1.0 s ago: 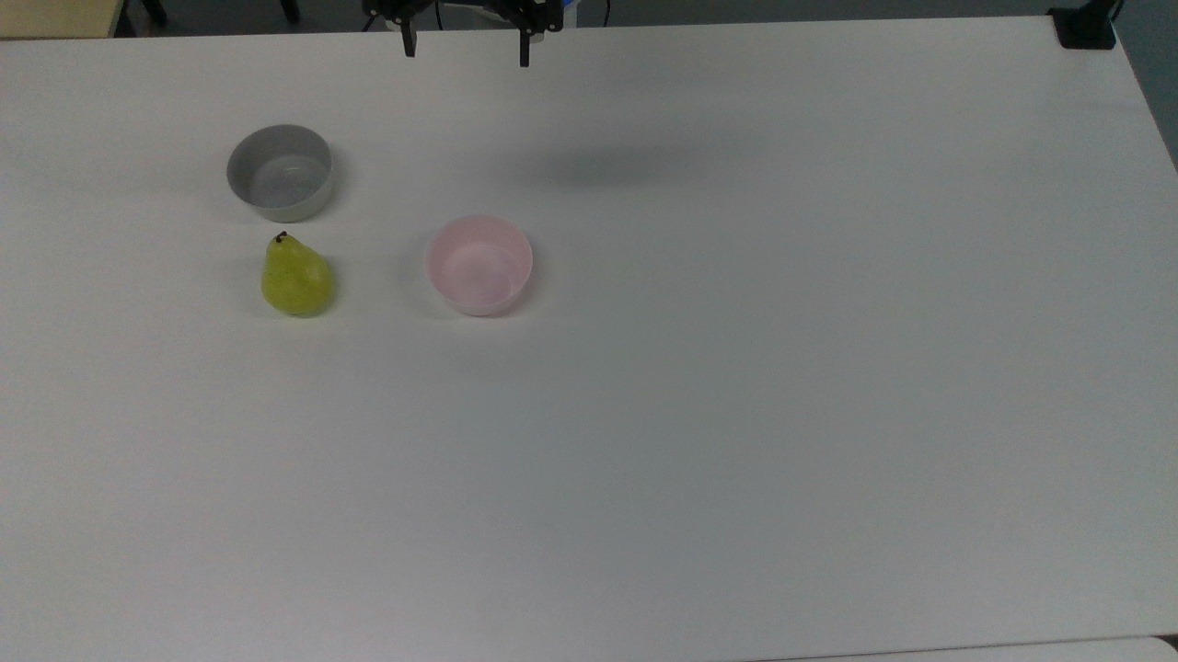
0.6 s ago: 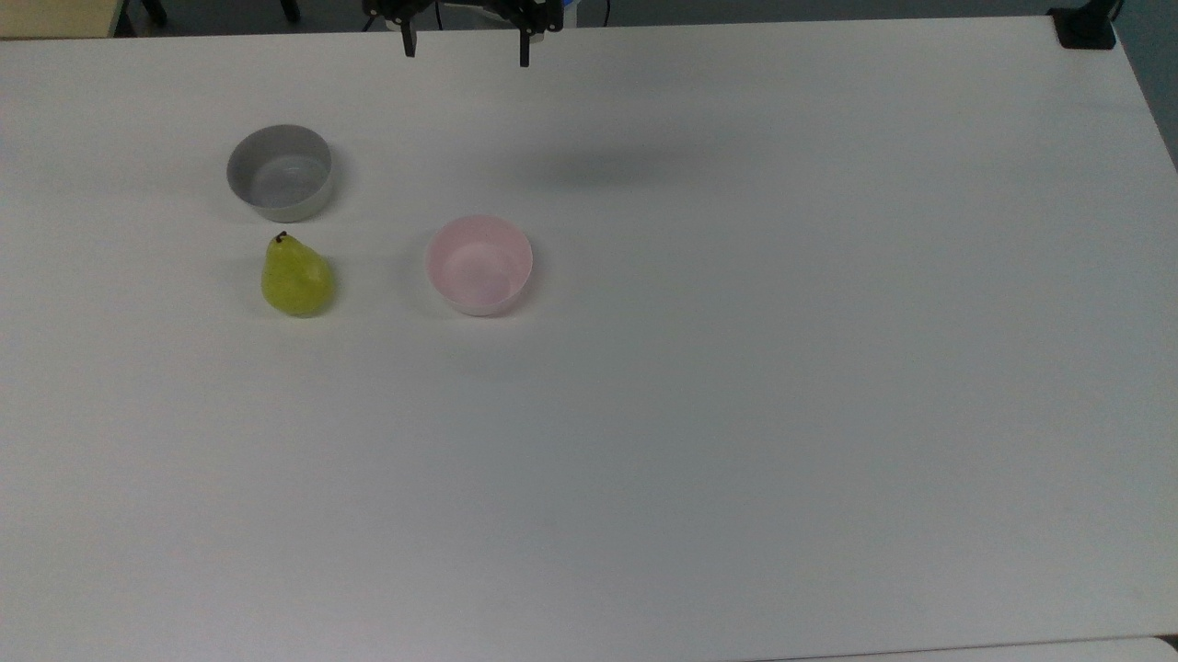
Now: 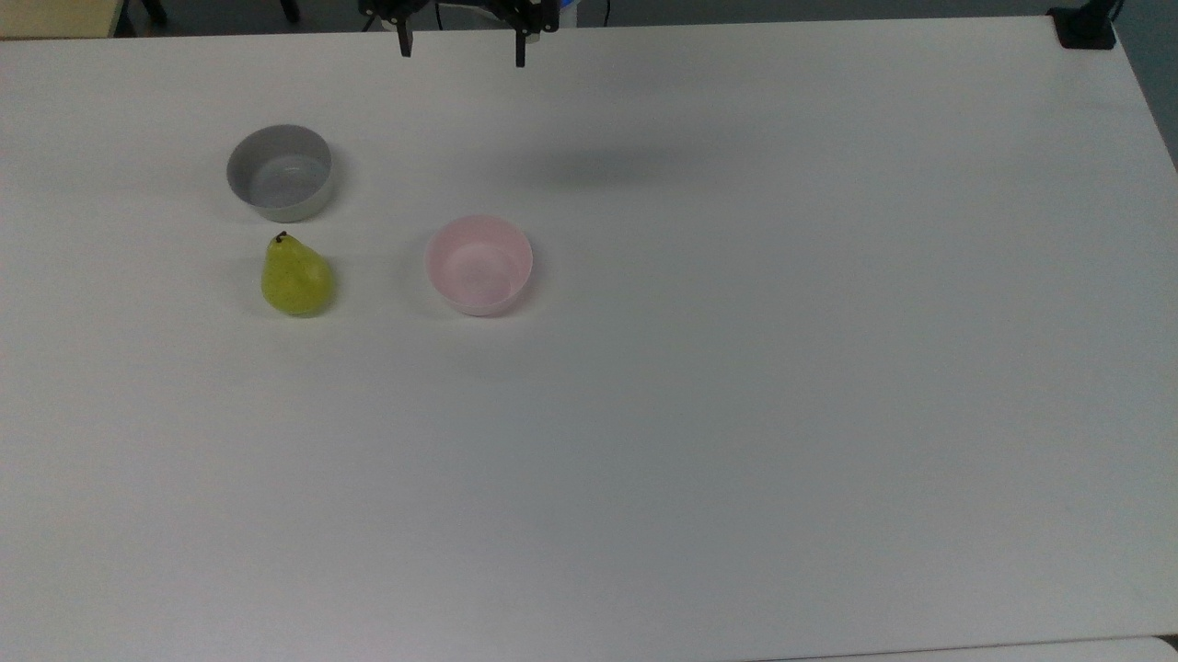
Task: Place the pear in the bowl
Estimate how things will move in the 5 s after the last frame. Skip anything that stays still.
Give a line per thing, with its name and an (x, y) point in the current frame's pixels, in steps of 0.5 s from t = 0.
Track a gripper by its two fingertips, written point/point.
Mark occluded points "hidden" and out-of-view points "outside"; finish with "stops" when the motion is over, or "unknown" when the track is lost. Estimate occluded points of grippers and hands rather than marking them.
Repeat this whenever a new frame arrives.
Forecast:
green pear: (296, 276) (296, 276) (296, 276) (296, 276) (296, 276) (296, 276) (296, 276) (290, 265) (271, 231) (250, 177) (284, 155)
gripper: (414, 50)/(518, 60) (327, 74)/(430, 77) (224, 109)/(326, 113) (197, 148)/(296, 148) (232, 215)/(322, 212) (253, 264)/(336, 260) (261, 287)/(342, 283) (269, 295)/(333, 291) (256, 269)/(322, 266) (216, 191)/(293, 189) (246, 168)/(326, 164)

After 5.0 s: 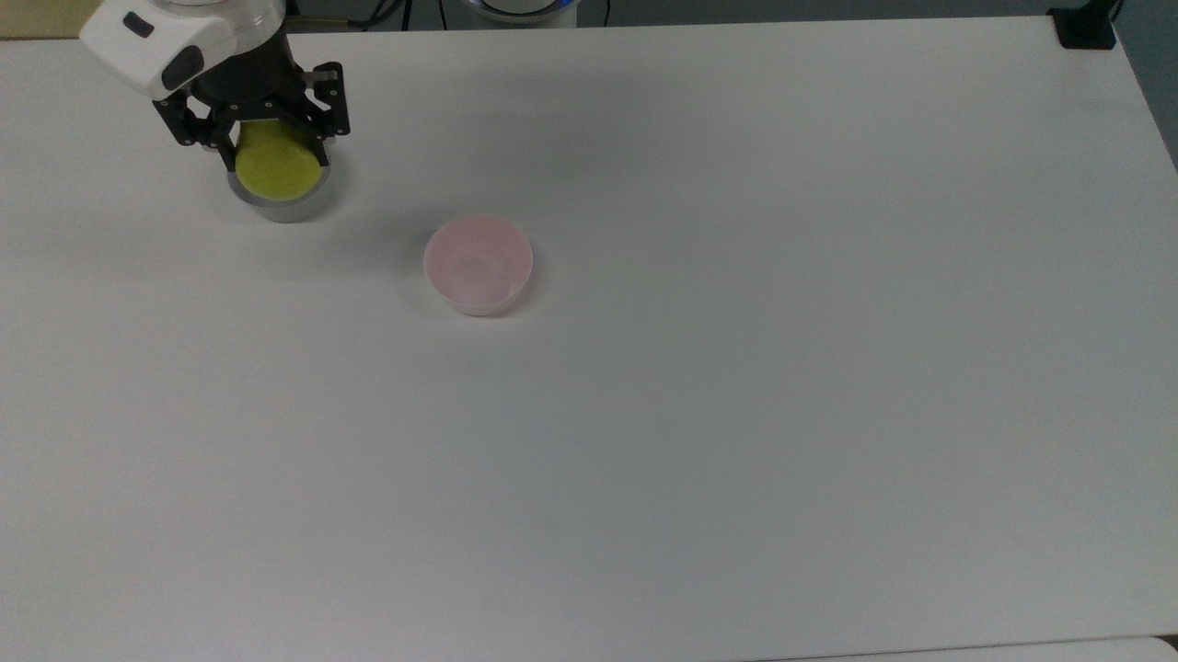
green pear: (278, 154) (379, 156) (466, 145) (501, 144) (485, 210) (479, 248) stops
gripper: (242, 167)/(322, 163) (338, 168)/(418, 163) (457, 152)/(535, 147) (466, 155)/(541, 150) (457, 227)/(526, 223) (452, 266)/(518, 262) (455, 272)/(519, 268) (454, 272)/(520, 268) (447, 271)/(526, 266) (431, 228)/(520, 225) (408, 112)/(509, 115)

